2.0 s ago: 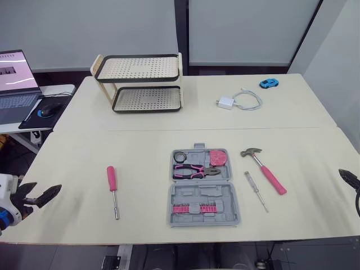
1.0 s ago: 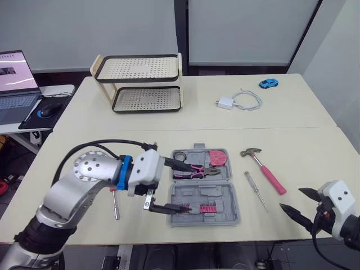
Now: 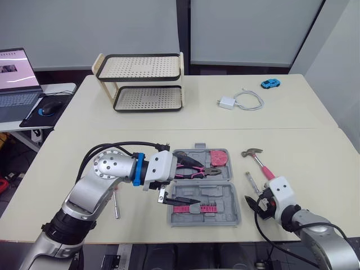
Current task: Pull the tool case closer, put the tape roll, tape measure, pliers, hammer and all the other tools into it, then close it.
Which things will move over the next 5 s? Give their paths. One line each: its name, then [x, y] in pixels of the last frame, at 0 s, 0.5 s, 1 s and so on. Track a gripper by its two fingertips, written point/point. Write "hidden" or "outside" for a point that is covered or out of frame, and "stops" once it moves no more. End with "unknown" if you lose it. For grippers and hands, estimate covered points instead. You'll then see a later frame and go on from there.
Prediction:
clear tester screwdriver: [256, 191] [249, 187] [241, 182] [234, 178] [207, 188] [200, 189] [198, 189] stops
left gripper: [204, 166]/[201, 202] [191, 167]/[189, 202] [178, 168]/[178, 202] [165, 169]/[166, 202] [154, 174]/[155, 207] [152, 175]/[153, 208] [152, 176]/[153, 208] [152, 176]/[153, 208] [153, 177]/[154, 209] stops
right gripper: [245, 196]/[263, 186] [240, 191]/[254, 183] [236, 185]/[244, 179] [232, 180]/[235, 176] [206, 189]/[208, 185] [199, 191]/[200, 187] [196, 191]/[196, 187] [192, 191]/[193, 187] stops

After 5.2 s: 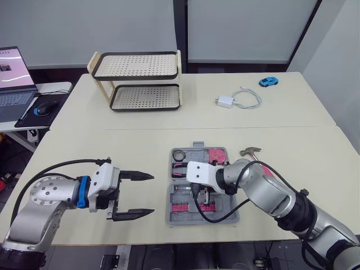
left gripper: [155, 178]/[155, 210] [154, 178]/[154, 211] [154, 179]/[154, 212] [154, 179]/[154, 213] [155, 179]/[155, 212] [156, 179]/[155, 212] [156, 179]/[155, 212] [156, 178]/[155, 211] [157, 178]/[156, 211] [156, 178]/[155, 211] [129, 168]/[134, 195]
right gripper: [192, 190]/[192, 186] [194, 190]/[194, 186] [195, 190]/[196, 186] [197, 190]/[198, 186] [196, 190]/[197, 187] [195, 190]/[196, 188] [195, 190]/[196, 188] [194, 187]/[195, 184] [195, 186]/[196, 184] [193, 184]/[195, 181] [215, 176]/[220, 163]

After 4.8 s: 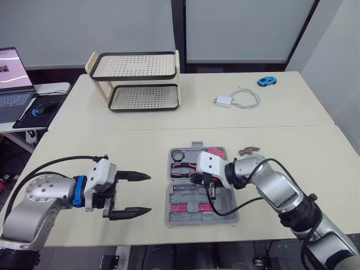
left gripper: [151, 178]/[152, 209] [95, 153]/[107, 173] [29, 178]/[52, 182] [26, 175]/[50, 181] [25, 170]/[51, 176] [41, 147]/[66, 156] [122, 136]/[134, 158] [178, 139]/[181, 170] [192, 145]/[195, 177] [196, 146]/[203, 175] [195, 145]/[203, 175]
right gripper: [190, 180]/[193, 175] [253, 169]/[261, 145] [322, 168]/[343, 159] [330, 166]/[354, 157] [326, 167]/[350, 157] [318, 166]/[340, 155] [316, 170]/[336, 158] [311, 174]/[330, 160] [277, 158]/[294, 145] [253, 165]/[268, 154] [250, 165]/[265, 156]

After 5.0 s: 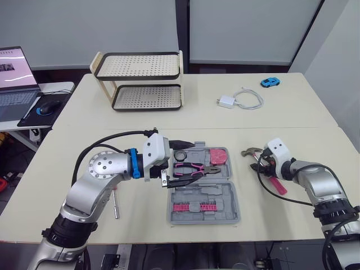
pink-handled hammer: [264, 170] [266, 177] [268, 183] [270, 189] stops
left gripper: [195, 145]/[203, 175] [196, 146]/[203, 177] [197, 147]/[204, 178] [198, 148]/[204, 180] [199, 149]/[205, 180] [200, 150]/[206, 181] [200, 150]/[206, 181] [201, 150]/[207, 182] [201, 153]/[207, 184] stops
right gripper: [250, 165]/[265, 156] [253, 170]/[264, 163] [255, 175]/[263, 170] [258, 179]/[263, 175] [259, 181]/[264, 177] [256, 181]/[266, 175] [258, 181]/[273, 169] [273, 185]/[266, 166] [255, 177]/[263, 166] [250, 180]/[264, 170] [260, 181]/[266, 176]

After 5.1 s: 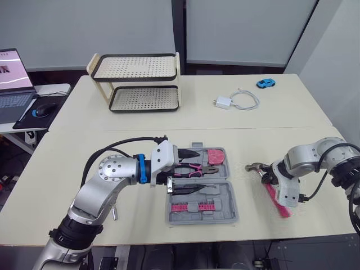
pink-handled hammer: [269, 188] [267, 185] [265, 181] [263, 180] [262, 182] [260, 184] [259, 184] [259, 184] [260, 184] [261, 184] [258, 185]
left gripper: [200, 155]/[206, 186] [201, 156]/[207, 187] [202, 157]/[208, 189] [203, 158]/[208, 190] [204, 159]/[209, 191] [204, 160]/[210, 192] [206, 161]/[211, 194] [208, 162]/[212, 195] [209, 162]/[213, 195] [210, 162]/[214, 195] [206, 164]/[208, 197]
right gripper: [262, 181]/[266, 177] [263, 183]/[268, 180] [265, 185]/[270, 182] [264, 186]/[271, 182] [262, 184]/[272, 179] [259, 183]/[273, 175] [255, 184]/[271, 176] [251, 187]/[268, 179] [251, 190]/[266, 182] [258, 191]/[267, 186] [260, 192]/[264, 188]

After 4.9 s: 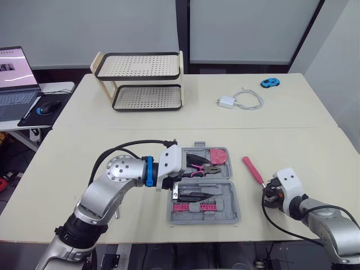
pink-handled hammer: [263, 184] [241, 187] [226, 190] [217, 195] [210, 199] [203, 199] stops
left gripper: [211, 162]/[214, 195] [186, 170]/[185, 206] [170, 176]/[166, 212] [159, 181]/[155, 217] [150, 185]/[146, 221] [150, 185]/[146, 221] [150, 183]/[147, 218] [153, 182]/[150, 217] [156, 181]/[153, 215] stops
right gripper: [263, 192]/[268, 188] [246, 191]/[249, 187] [233, 193]/[235, 189] [224, 197]/[225, 192] [218, 200]/[218, 195] [213, 201]/[213, 196] [210, 200]/[210, 194] [204, 196]/[203, 187] [197, 192]/[196, 181] [195, 197]/[195, 190] [192, 202]/[193, 199]

